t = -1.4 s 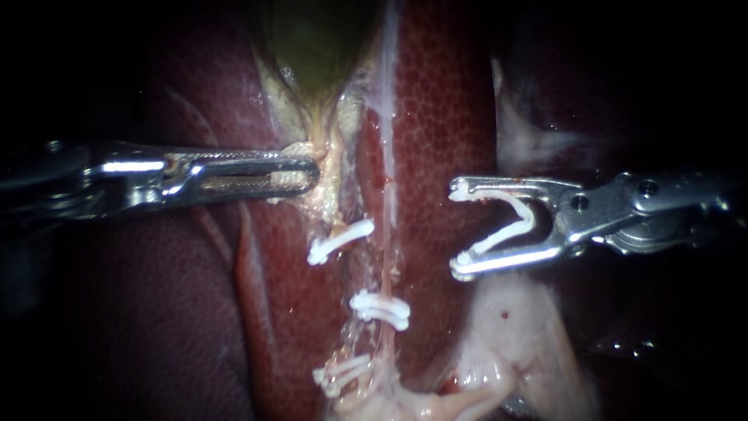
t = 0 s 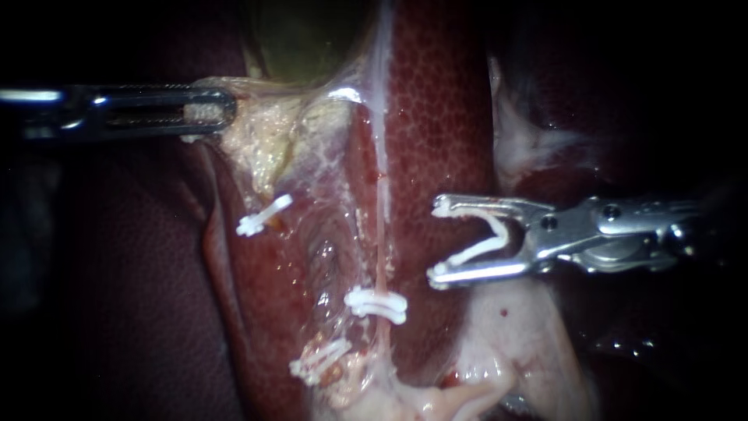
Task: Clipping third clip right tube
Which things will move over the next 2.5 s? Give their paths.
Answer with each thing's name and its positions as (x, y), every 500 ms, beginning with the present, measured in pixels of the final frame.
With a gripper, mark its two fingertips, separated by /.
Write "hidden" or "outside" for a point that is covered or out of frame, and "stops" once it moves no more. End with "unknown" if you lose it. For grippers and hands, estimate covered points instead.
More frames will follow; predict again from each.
white surgical clip: (472, 237) (429, 260) (393, 264) (369, 264) stops
right gripper: (434, 205)/(429, 280) (396, 235)/(393, 294) (361, 246)/(353, 294) (339, 246)/(332, 294) (339, 251)/(335, 283) (339, 256)/(338, 273)

